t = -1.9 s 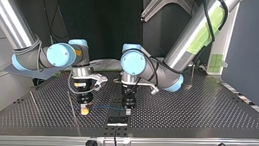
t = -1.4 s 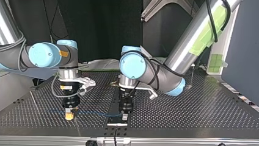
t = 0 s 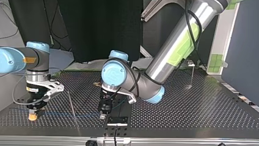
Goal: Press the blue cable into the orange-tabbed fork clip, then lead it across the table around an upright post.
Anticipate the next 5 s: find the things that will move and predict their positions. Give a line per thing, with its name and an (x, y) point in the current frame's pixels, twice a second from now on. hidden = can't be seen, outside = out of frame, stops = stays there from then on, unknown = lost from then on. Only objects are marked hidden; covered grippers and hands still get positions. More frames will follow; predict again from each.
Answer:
blue cable: (96, 114) (93, 111) (91, 104) (93, 102) (96, 100) (97, 98) (99, 98) (100, 97) (101, 96) stops
robot's left gripper: (102, 118) (98, 115) (96, 108) (95, 106) (99, 104) (101, 102) (101, 101) (105, 101) stops
robot's right gripper: (37, 115) (32, 112) (29, 109) (33, 104) (47, 94) (52, 91) (57, 87) (65, 80) (68, 74) (64, 71) (64, 65)

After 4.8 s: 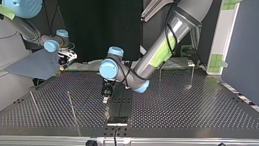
robot's left gripper: (105, 99) (106, 99) (106, 99) (107, 99) (111, 96) (106, 94) (105, 95) (101, 94) (90, 87) (74, 95) (84, 90)
robot's right gripper: (64, 67) (62, 64) (59, 64) (61, 63) stops

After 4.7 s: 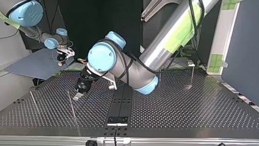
robot's left gripper: (77, 95) (87, 89) (85, 91) (81, 92) (77, 91) (78, 91) (83, 92) (83, 92) (84, 92) (84, 92) (86, 90)

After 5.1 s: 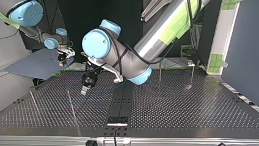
robot's left gripper: (86, 90) (85, 91) (87, 90) (91, 86) (101, 78) (112, 70) (118, 60) (124, 52) (128, 45) (132, 39) (133, 38)

